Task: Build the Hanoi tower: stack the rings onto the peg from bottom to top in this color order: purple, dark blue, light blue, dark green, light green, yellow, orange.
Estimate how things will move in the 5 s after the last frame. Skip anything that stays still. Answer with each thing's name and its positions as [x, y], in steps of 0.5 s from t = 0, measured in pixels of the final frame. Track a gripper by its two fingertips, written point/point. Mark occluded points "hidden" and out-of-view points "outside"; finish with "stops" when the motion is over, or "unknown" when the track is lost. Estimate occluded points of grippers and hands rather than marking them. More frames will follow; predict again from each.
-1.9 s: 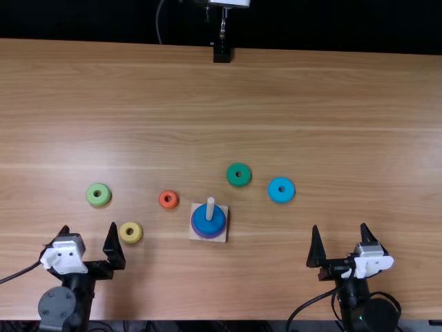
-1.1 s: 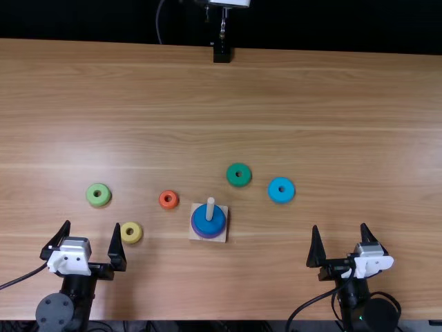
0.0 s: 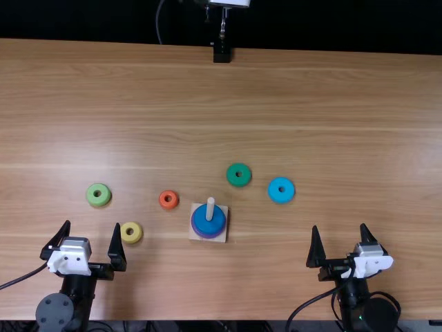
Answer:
robot's right gripper: [315, 225]/[361, 222] [325, 223]/[375, 220] [346, 197]/[403, 194] [298, 165]/[346, 156] [271, 167]/[311, 158] [255, 179]/[292, 169] [256, 187]/[293, 177] [255, 189]/[291, 180] [256, 192]/[292, 182] [256, 196]/[292, 187] [262, 195]/[286, 188]

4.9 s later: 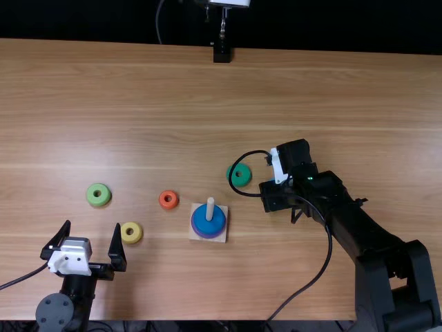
light blue ring: [281, 190] hidden [291, 203] [268, 201] [245, 198] [223, 196] [222, 194] [219, 193] [215, 194] [211, 197] [211, 197]
robot's right gripper: [262, 194]/[286, 188] [266, 208]/[291, 202] [273, 208]/[300, 201] [252, 204]/[280, 192] [225, 204]/[254, 189] [208, 208]/[237, 191] [207, 207]/[236, 191] [203, 205]/[232, 189] [198, 208]/[226, 191] stops

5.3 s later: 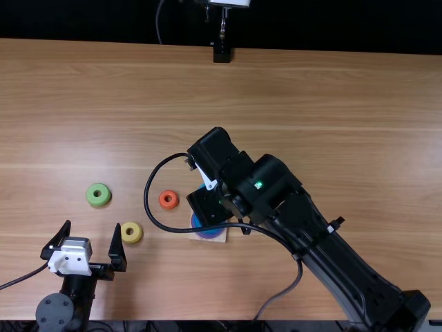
light blue ring: [211, 198] [210, 207] [209, 215] stops
robot's right gripper: [195, 210]/[223, 193] [194, 210]/[222, 193] [189, 214]/[223, 193] [186, 215]/[224, 191] [151, 161]/[193, 137] [217, 118]/[262, 107] [223, 155]/[263, 141] [223, 160]/[261, 146] [221, 167]/[258, 155] [220, 171]/[256, 160] [219, 175]/[255, 165]

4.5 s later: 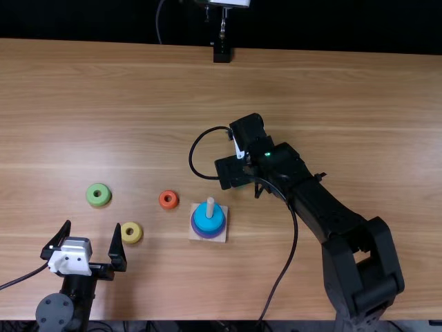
robot's right gripper: [220, 171]/[257, 160] [219, 175]/[255, 165] [219, 175]/[255, 165] [220, 175]/[254, 166] [220, 177]/[246, 169] [222, 177]/[244, 170] [225, 181]/[248, 173] [225, 178]/[250, 170] [218, 177]/[244, 166] [211, 186]/[237, 173] [199, 201]/[224, 185]

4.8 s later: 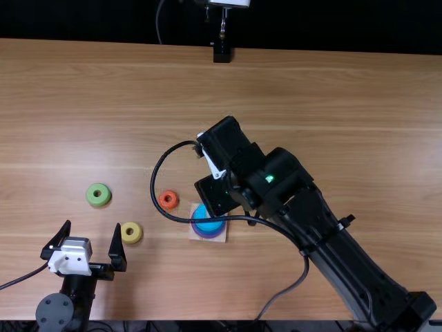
robot's right gripper: [202, 195]/[228, 180] [195, 205]/[220, 188] [195, 205]/[220, 189] [195, 205]/[220, 189] [196, 207]/[221, 191] [197, 209]/[222, 193] [197, 209]/[221, 193] [197, 209]/[221, 192] [192, 211]/[225, 190] [174, 194]/[213, 170] [207, 122]/[252, 107]

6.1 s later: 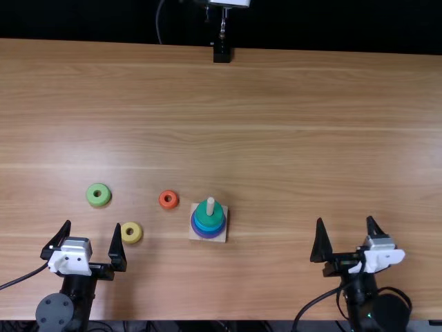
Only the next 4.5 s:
robot's left gripper: [72, 221]/[119, 224] [72, 221]/[119, 224] [72, 221]/[119, 224] [72, 221]/[119, 224] [63, 221]/[111, 222] [54, 216]/[105, 217] [47, 197]/[102, 202] [35, 170]/[90, 176] [61, 160]/[107, 163] [59, 177]/[103, 174]
robot's right gripper: [321, 217]/[369, 214] [321, 224]/[366, 224] stops

